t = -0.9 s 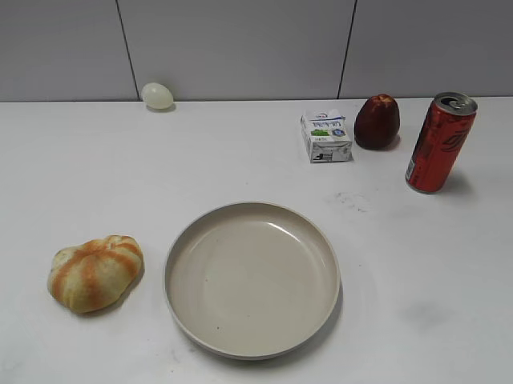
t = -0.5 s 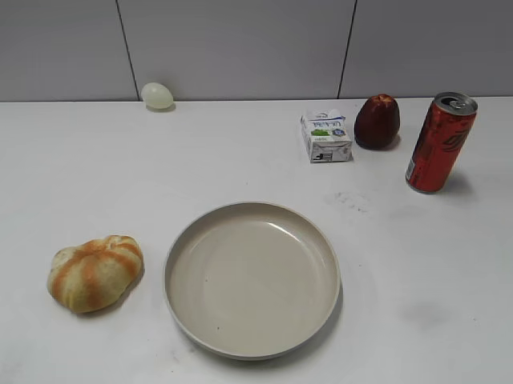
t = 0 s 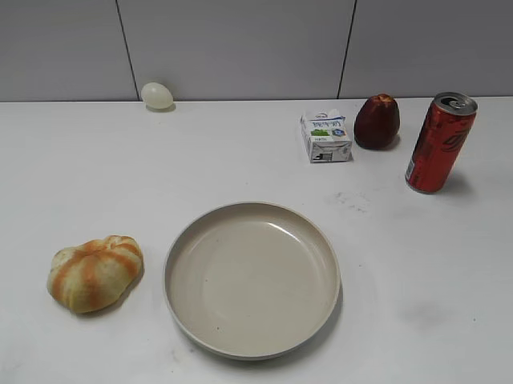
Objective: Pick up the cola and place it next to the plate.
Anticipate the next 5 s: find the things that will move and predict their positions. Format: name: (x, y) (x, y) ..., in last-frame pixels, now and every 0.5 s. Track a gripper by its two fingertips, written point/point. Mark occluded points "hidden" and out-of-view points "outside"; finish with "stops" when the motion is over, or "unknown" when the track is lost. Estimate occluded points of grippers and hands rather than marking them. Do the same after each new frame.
red cola can: (441, 142) (441, 142) (441, 142) (441, 142) (441, 142) (441, 141) (437, 101) (432, 121) (403, 169) (365, 182) (321, 171)
black robot gripper: outside outside outside (438, 91)/(489, 86) (424, 118)/(475, 110) (426, 122)/(473, 113) (421, 81)/(475, 66) (412, 100)/(470, 85) (383, 159)/(438, 141) (345, 175)/(396, 156) (301, 161)/(348, 143)

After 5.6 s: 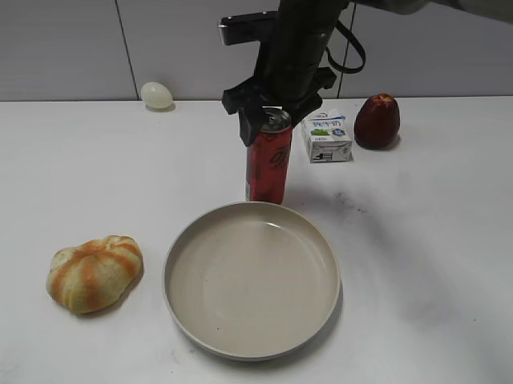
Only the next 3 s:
black robot gripper: (248, 146)/(290, 127) (326, 107)/(373, 96) (405, 68)/(456, 65) outside outside outside outside

